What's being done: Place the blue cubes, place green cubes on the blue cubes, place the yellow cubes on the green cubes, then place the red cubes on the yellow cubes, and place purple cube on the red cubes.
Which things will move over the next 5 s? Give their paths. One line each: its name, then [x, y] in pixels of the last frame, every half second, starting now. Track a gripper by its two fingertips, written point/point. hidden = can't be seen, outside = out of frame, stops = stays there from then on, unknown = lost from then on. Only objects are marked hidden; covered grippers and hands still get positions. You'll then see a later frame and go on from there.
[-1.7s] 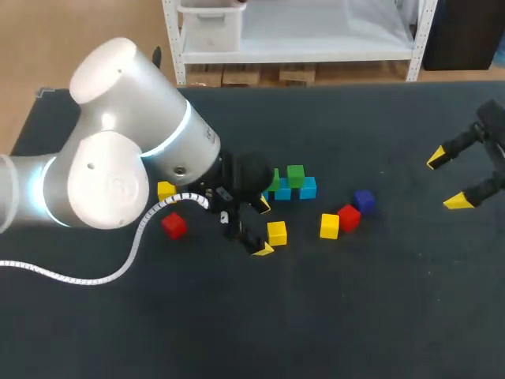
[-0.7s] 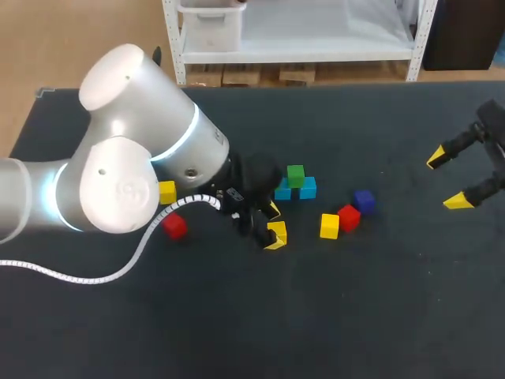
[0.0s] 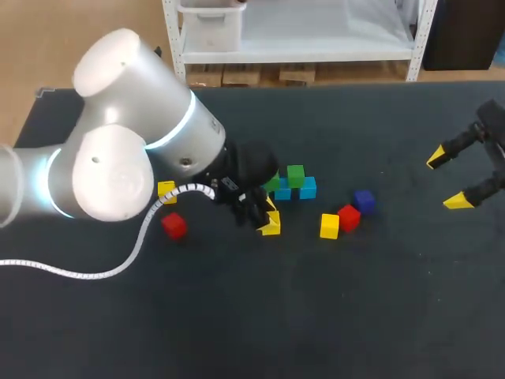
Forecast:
yellow cube: [271, 223] [263, 185] [270, 162] [275, 160] [279, 162] [283, 165] stops
robot's left gripper: [272, 213]/[273, 226] [262, 176]/[263, 189] [269, 149]/[270, 162] [286, 148]/[287, 160] [283, 152]/[284, 163] [283, 155]/[284, 166] [284, 156]/[285, 167] [284, 156]/[285, 167] [284, 156]/[285, 167] [284, 155]/[285, 169] [279, 138]/[281, 171]

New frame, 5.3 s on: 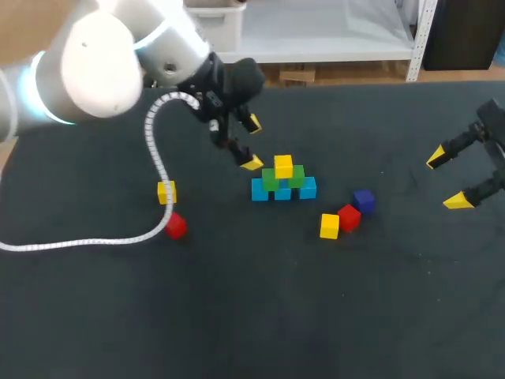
yellow cube: [166, 193] [166, 193] [166, 193] [166, 193] [167, 193] [169, 188] [178, 169] [207, 150] [239, 147] [250, 155] [258, 160]
robot's left gripper: [256, 131]/[257, 165] [196, 136]/[196, 170] [173, 157]/[171, 190] [161, 167]/[160, 200] [162, 177]/[163, 203] [163, 183]/[163, 195] [172, 161]/[170, 173] [206, 137]/[206, 149] [233, 139]/[235, 150] [245, 148]/[246, 159] [254, 152]/[255, 164]

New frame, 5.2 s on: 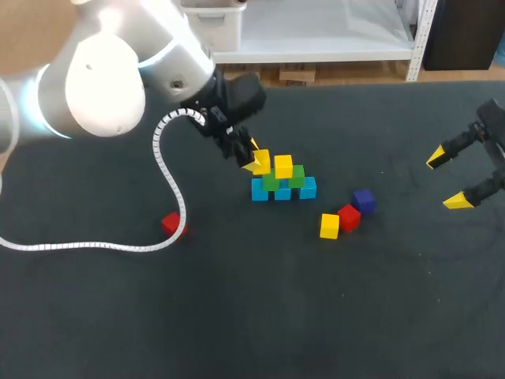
robot's left gripper: [255, 154]/[256, 165] [258, 156]/[259, 168] [260, 158]/[261, 169] [260, 158]/[262, 169] [260, 159]/[262, 170] [260, 160]/[262, 171] [260, 159]/[262, 173] [257, 148]/[261, 175] [226, 127]/[226, 161] [175, 115]/[164, 150] [161, 114]/[145, 148]

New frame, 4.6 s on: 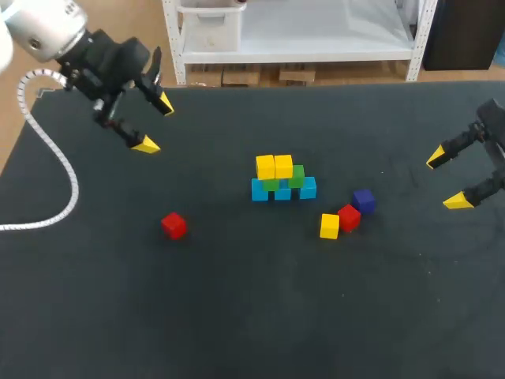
yellow cube: [330, 226] [330, 226] [330, 226] [330, 226] [330, 226] [330, 226] [330, 226] [330, 226] [330, 226] [330, 226] [330, 211]
red cube: [349, 218] [349, 218] [349, 218] [349, 218] [353, 221] [357, 223] [361, 226] stops
robot's left gripper: [169, 113]/[156, 148] [159, 114]/[143, 148] stops
robot's right gripper: [445, 204]/[430, 167] [445, 204]/[430, 167] [421, 203]/[407, 163] [364, 223]/[356, 182] [323, 232]/[320, 193] [324, 242]/[324, 205] [346, 252]/[347, 217] [341, 247]/[341, 208] [336, 245]/[336, 209] [333, 241]/[333, 213] [332, 232]/[332, 219]

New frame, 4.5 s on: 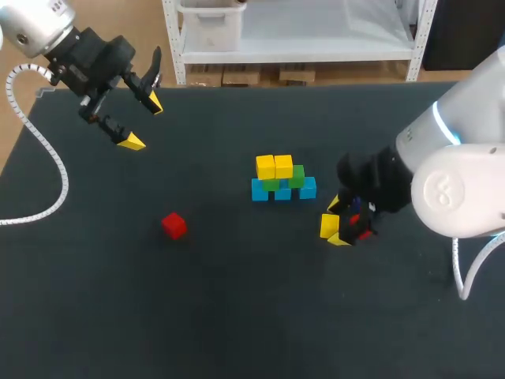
yellow cube: [330, 226] [330, 211] [330, 196] [331, 181] [321, 170] [311, 159] [307, 161] [304, 163] [302, 164] stops
robot's right gripper: [333, 241]/[333, 213] [332, 232]/[332, 219] [339, 219]/[337, 205] [335, 186]/[333, 174] [325, 167]/[323, 154] [315, 165]/[312, 153] [308, 167]/[305, 155] [307, 168]/[305, 157] stops

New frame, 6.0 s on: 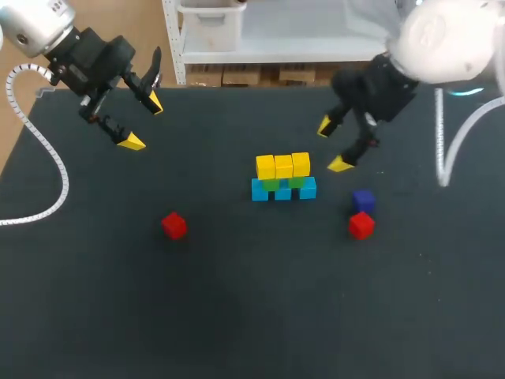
red cube: [361, 226] [361, 226] [361, 226] [361, 226] [361, 226] [361, 226] [361, 226] [361, 226] [361, 225] [359, 203] [357, 174]
robot's right gripper: [335, 168]/[325, 136] [385, 195]/[362, 160] [387, 225]/[360, 189] [378, 243]/[351, 206] [381, 246]/[355, 210] [381, 247]/[354, 211] [375, 237]/[356, 214] [365, 229]/[355, 218] [372, 232]/[354, 212] [366, 220]/[358, 209] [356, 169]/[355, 157]

